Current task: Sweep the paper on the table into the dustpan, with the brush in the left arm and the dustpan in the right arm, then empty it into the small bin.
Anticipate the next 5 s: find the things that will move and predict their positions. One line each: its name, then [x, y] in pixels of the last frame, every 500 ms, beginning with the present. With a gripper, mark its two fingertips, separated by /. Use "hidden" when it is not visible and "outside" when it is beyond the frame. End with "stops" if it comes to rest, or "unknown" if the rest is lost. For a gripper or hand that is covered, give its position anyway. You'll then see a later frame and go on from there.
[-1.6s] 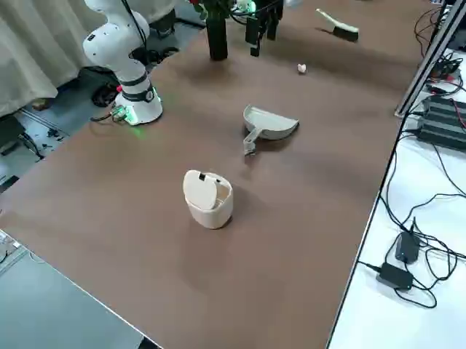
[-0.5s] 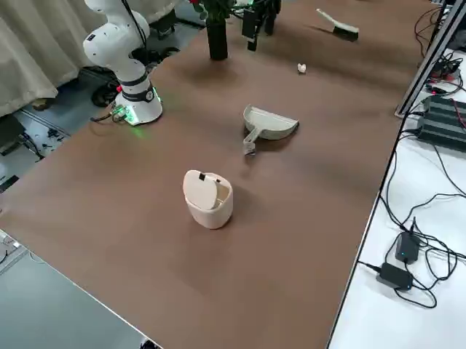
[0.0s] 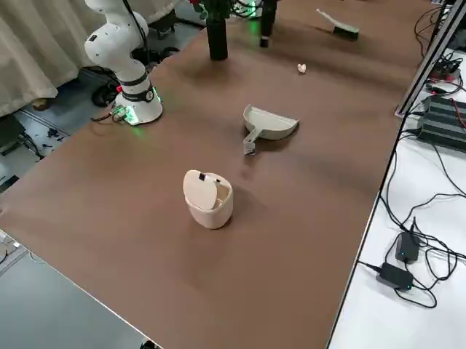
grey-green dustpan: [269, 126] [269, 126] [269, 126] [269, 126] [269, 126] [269, 126] [271, 123] [282, 112] [293, 100] [297, 94] [299, 90]
hand brush with black bristles: [341, 28] [341, 28] [341, 28] [341, 28] [341, 28] [341, 28] [342, 28] [345, 25] [348, 23] [335, 35] [318, 50]
robot's left gripper: outside [326, 12]/[331, 6] [324, 17]/[327, 12] [325, 18]/[329, 13] [324, 16]/[327, 13] [324, 16]/[327, 12] [323, 18]/[325, 14] [324, 17]/[326, 15] [332, 9]/[334, 7] [306, 25]/[308, 23] [292, 36]/[294, 33]
robot's right gripper: [264, 46]/[266, 30] [274, 90]/[259, 74] [266, 126]/[247, 115] [270, 136]/[250, 127] [266, 143]/[247, 133] [263, 143]/[245, 133] [258, 142]/[251, 138] [261, 139]/[254, 136] [275, 117]/[268, 114] [288, 101]/[281, 98] [288, 99]/[282, 95]

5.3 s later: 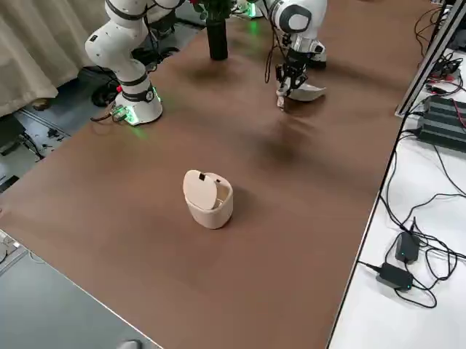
grey-green dustpan: [300, 88] [299, 87] [299, 87] [299, 87] [299, 87] [303, 85] [308, 84] [311, 82] [311, 82] [311, 82] [309, 90]
hand brush with black bristles: [308, 59] [304, 65] [302, 68] [299, 71] [301, 69] [324, 52] [346, 35] [362, 22] [358, 22] [353, 23] [350, 24]
robot's left gripper: [284, 48]/[286, 45] [280, 55]/[282, 52] [276, 58]/[278, 56] [269, 63]/[270, 60] [272, 64]/[274, 61] [282, 49]/[284, 46] [315, 34]/[316, 31] [345, 10]/[346, 8] [339, 13]/[341, 11] [332, 13]/[333, 11] [330, 14]/[332, 12]
robot's right gripper: [287, 95]/[281, 92] [286, 94]/[280, 91] [286, 94]/[280, 91] [286, 94]/[280, 91] [286, 94]/[280, 91] [287, 96]/[281, 93] [293, 96]/[287, 93] [299, 93]/[292, 90] [296, 89]/[289, 86] [290, 95]/[284, 90] [275, 101]/[271, 95]

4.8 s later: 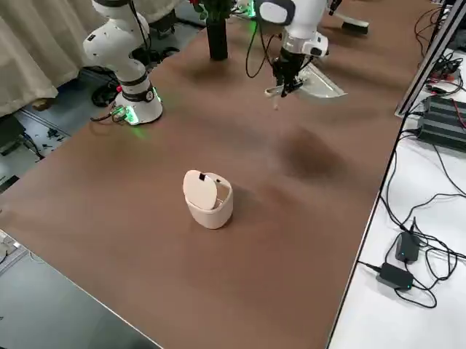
grey-green dustpan: [312, 82] [305, 102] [300, 119] [297, 132] [294, 144] [285, 142] [276, 140] [272, 140] [271, 140] [269, 139] [265, 133]
crumpled white paper: [304, 75] [303, 93] [303, 108] [305, 119] [306, 130] [298, 132] [291, 133] [288, 135] [288, 136] [286, 136] [279, 131]
robot's left gripper: [331, 14]/[332, 12] [329, 15]/[331, 13] [331, 16]/[333, 14] [333, 14]/[338, 9] outside outside outside outside outside stops
robot's right gripper: [283, 96]/[278, 90] [266, 112]/[262, 105] [256, 123]/[255, 115] [247, 125]/[249, 117] [246, 123]/[251, 116] [239, 109]/[246, 103] [235, 104]/[244, 99] [238, 105]/[247, 100] [239, 103]/[248, 99] [247, 103]/[256, 100] [247, 98]/[256, 93]

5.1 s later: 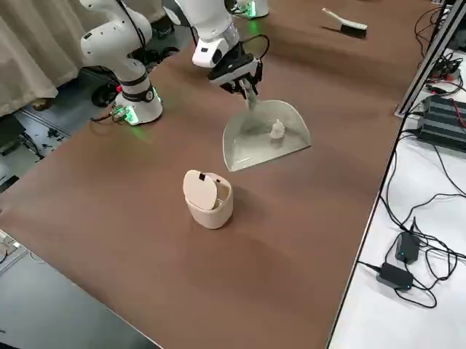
grey-green dustpan: [264, 132] [250, 133] [242, 135] [240, 138] [238, 140] [237, 143] [236, 143] [234, 143] [232, 143] [231, 143] [240, 141]
crumpled white paper: [277, 130] [262, 132] [241, 140] [227, 148] [221, 155] [214, 161] [212, 163] [209, 165] hidden hidden hidden
robot's right gripper: [246, 97]/[255, 93] [241, 94]/[250, 90] [233, 96]/[241, 93] [231, 98]/[239, 94] [231, 99]/[239, 95] [232, 99]/[240, 97] [230, 96]/[238, 94] [227, 94]/[235, 92] [224, 94]/[232, 92] [222, 93]/[231, 92] [225, 91]/[234, 90]

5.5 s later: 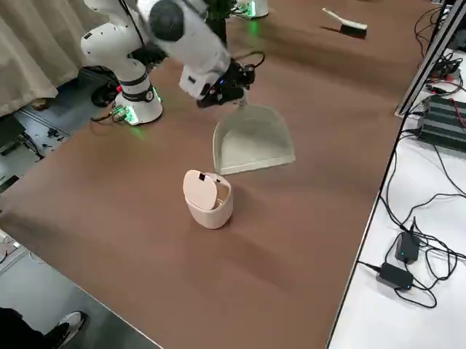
grey-green dustpan: [252, 138] [284, 115] [301, 95] [310, 77] [310, 72] [299, 86] [288, 100] [280, 112] [277, 121] stops
robot's right gripper: [238, 89]/[248, 86] [252, 76]/[261, 71] [266, 70]/[271, 62] [273, 71]/[272, 64] [277, 82]/[272, 77] [272, 88]/[266, 84] [272, 106]/[265, 103] [265, 123]/[258, 120] [261, 133]/[254, 130] [262, 133]/[255, 130] [273, 131]/[252, 122]

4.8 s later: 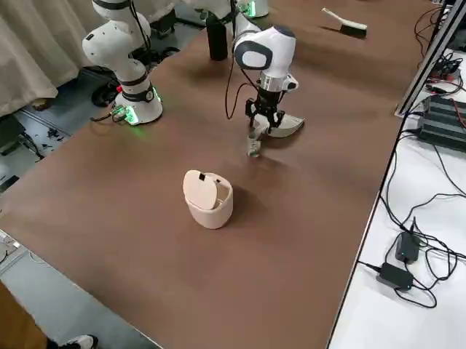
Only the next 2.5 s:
robot's right gripper: [268, 133]/[252, 126] [283, 121]/[261, 112] [285, 97]/[266, 84] [266, 67]/[265, 50] [250, 41]/[262, 25] [252, 55]/[267, 39]

